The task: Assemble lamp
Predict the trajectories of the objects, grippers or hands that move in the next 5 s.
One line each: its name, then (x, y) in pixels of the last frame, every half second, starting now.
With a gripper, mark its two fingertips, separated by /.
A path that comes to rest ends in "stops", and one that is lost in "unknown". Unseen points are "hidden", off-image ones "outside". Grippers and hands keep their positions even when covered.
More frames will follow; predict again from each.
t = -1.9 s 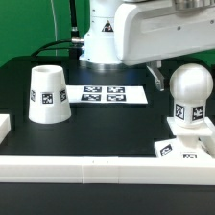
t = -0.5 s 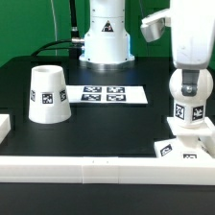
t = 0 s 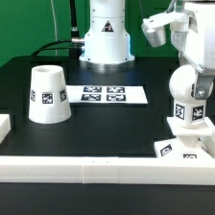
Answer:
gripper: (198, 96)/(186, 82) (195, 95)/(187, 83) (190, 95)/(192, 83) (181, 95)/(200, 85) (177, 95)/(210, 88) (174, 93)/(213, 90) (171, 91)/(213, 92) (173, 89)/(212, 94) (179, 87)/(208, 96) (189, 85)/(201, 98) (186, 83)/(204, 98)

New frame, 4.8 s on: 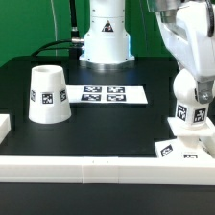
white lamp bulb: (193, 96) (193, 96) (192, 96) (192, 96) (192, 96) (192, 96) (192, 96) (192, 96) (193, 96) (188, 94) (182, 92)
white lamp base: (186, 144) (186, 144) (186, 144) (186, 144) (186, 144) (186, 144) (186, 144) (186, 143) (186, 143) (181, 142) (175, 141)
gripper: (190, 86)/(201, 98) (181, 83)/(213, 95) (175, 87)/outside (166, 90)/outside (171, 92)/outside (178, 97)/(209, 84) (186, 99)/(200, 84) (187, 101)/(191, 88) (181, 100)/(197, 88) (173, 96)/(205, 89) (160, 92)/(201, 90)

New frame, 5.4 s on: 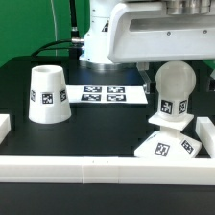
white lamp shade: (49, 95) (49, 95) (49, 95) (49, 95) (49, 95) (49, 95) (50, 95) (54, 95) (57, 95) (57, 92) (66, 83)
gripper: (155, 92)/(204, 90) (116, 49)/(163, 47) (115, 52)/(162, 50) (69, 61)/(109, 59) (69, 62)/(110, 60) (47, 65)/(84, 63) (50, 67)/(85, 64) (53, 74)/(86, 72) (66, 76)/(75, 75) (69, 75)/(71, 75) (82, 61)/(84, 60)

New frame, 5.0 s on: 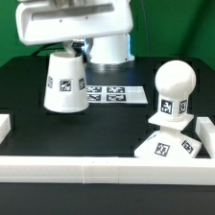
white lamp shade: (66, 83) (75, 75) (96, 64) (129, 45) (139, 32) (158, 18) (166, 45) (174, 72) (169, 84) (161, 92) (157, 95)
white lamp base: (169, 140) (169, 140) (169, 140) (169, 140) (169, 140) (169, 140) (169, 140) (169, 140) (163, 140) (157, 139) (153, 139)
gripper: (82, 61)/(84, 60) (88, 53)/(91, 53) (114, 37)/(117, 36) (144, 19)/(148, 18) (158, 1)/(161, 0) outside (193, 15)/(197, 14) (195, 45)/(198, 44) (193, 58)/(196, 57) (180, 59)/(205, 54) (173, 48)/outside

